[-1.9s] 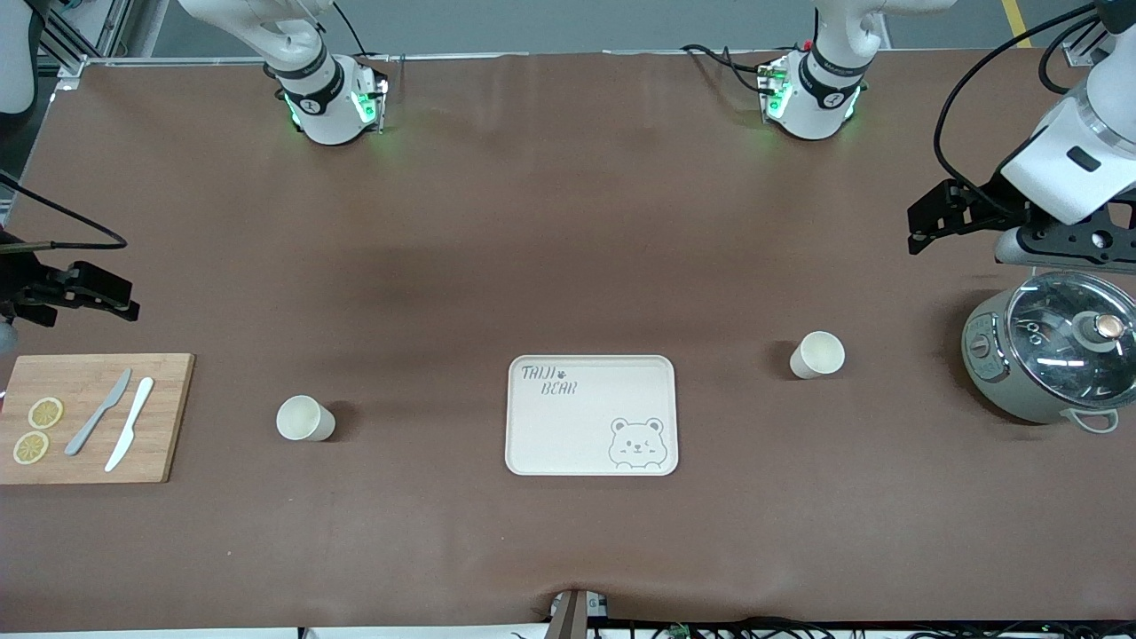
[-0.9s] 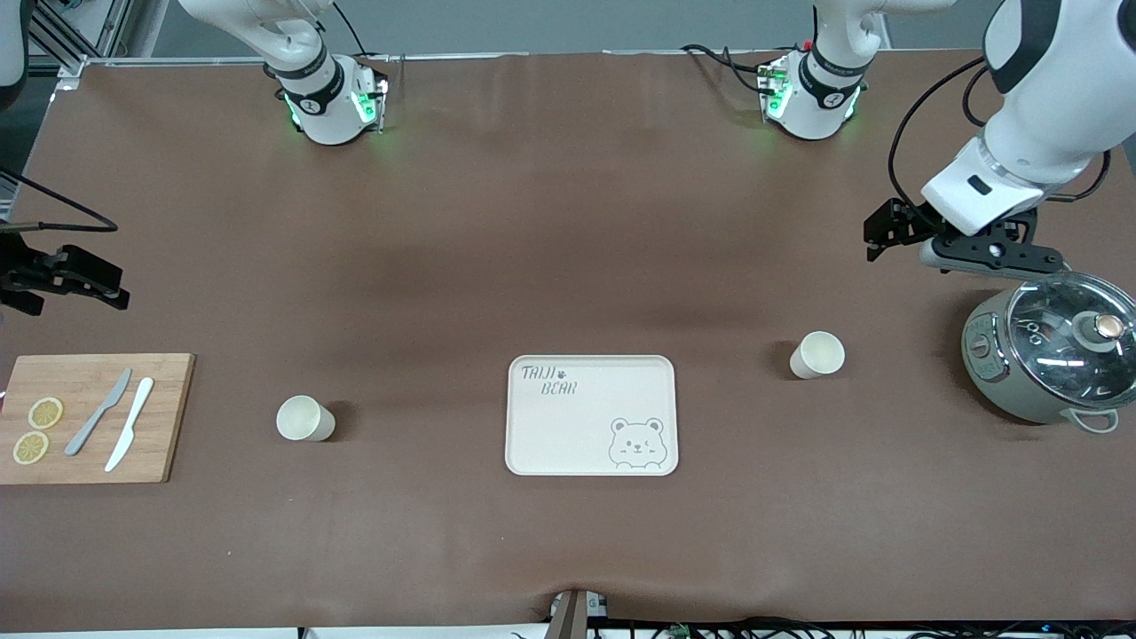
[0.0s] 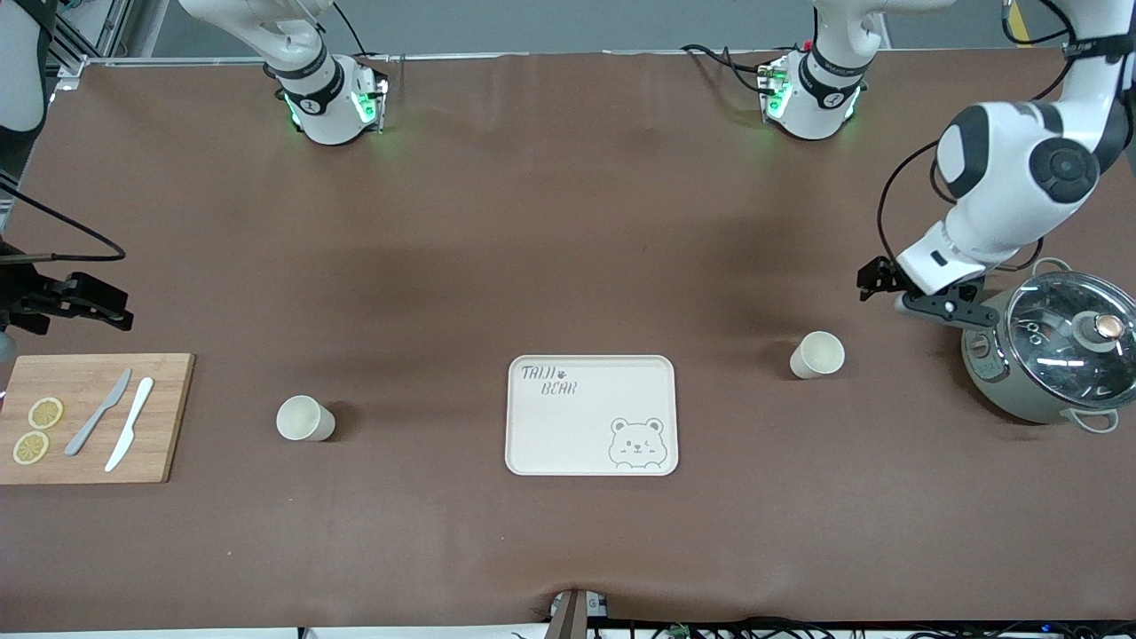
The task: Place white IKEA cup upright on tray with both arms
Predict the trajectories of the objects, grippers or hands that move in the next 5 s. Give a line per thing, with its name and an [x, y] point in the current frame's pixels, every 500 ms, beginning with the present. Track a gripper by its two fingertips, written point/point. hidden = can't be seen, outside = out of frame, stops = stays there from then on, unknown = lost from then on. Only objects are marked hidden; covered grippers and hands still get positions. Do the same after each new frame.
white cup: [817, 355] [817, 355] [817, 355] [817, 355] [817, 355] [817, 355] [807, 358] [775, 367] [742, 375] [691, 376] [670, 386]
robot's left gripper: [864, 297]/[918, 309] [837, 326]/[887, 338] [826, 343]/[876, 356] [821, 353]/[869, 365] [818, 355]/[866, 366] [815, 359]/[857, 367] [825, 365]/[831, 366] [804, 380]/[807, 380] [752, 378]/[754, 378] [695, 376]/[697, 376] [657, 384]/[659, 384]
robot's right gripper: [52, 328]/[129, 323] [52, 337]/[128, 334] [140, 397]/[204, 392] [178, 425]/[237, 415] [202, 440]/[257, 427] [223, 433]/[275, 418] [241, 435]/[292, 420] [252, 436]/[301, 420] [261, 437]/[309, 421] [269, 436]/[306, 424] [288, 431]/[295, 429]

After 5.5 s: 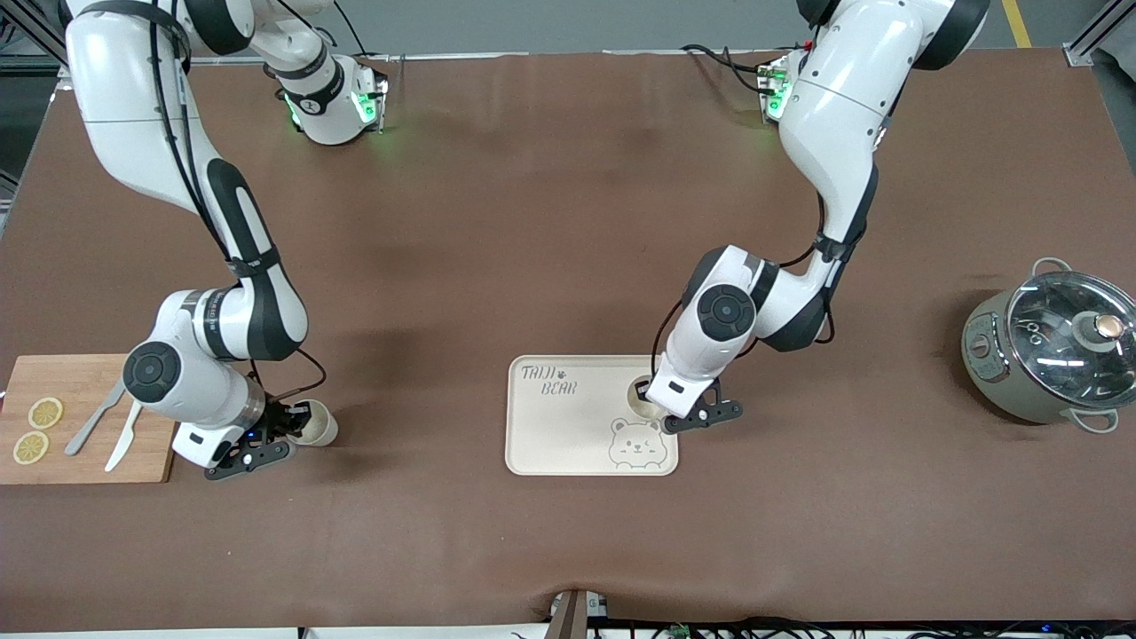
white cup: [309, 422] [371, 421] [457, 412] [521, 406] [541, 407] stops
robot's left gripper: [660, 399]/[662, 399] [648, 404]/[671, 398] [665, 401]/[715, 386] [797, 379]/[856, 366] [908, 363]/[973, 355] [958, 293]/[1031, 290] [953, 259]/[1030, 262] [960, 256]/[1038, 261] [963, 256]/[1040, 259] [962, 257]/[1040, 261] [972, 258]/[1052, 263]
robot's right gripper: [294, 433]/[297, 432] [359, 427]/[362, 427] [464, 409]/[466, 409] [507, 407]/[509, 407] [529, 407]/[531, 408] [531, 407]/[533, 408] [517, 408]/[540, 413] [494, 398]/[544, 409] [353, 332]/[417, 343] [148, 317]/[218, 321] [85, 317]/[155, 321]

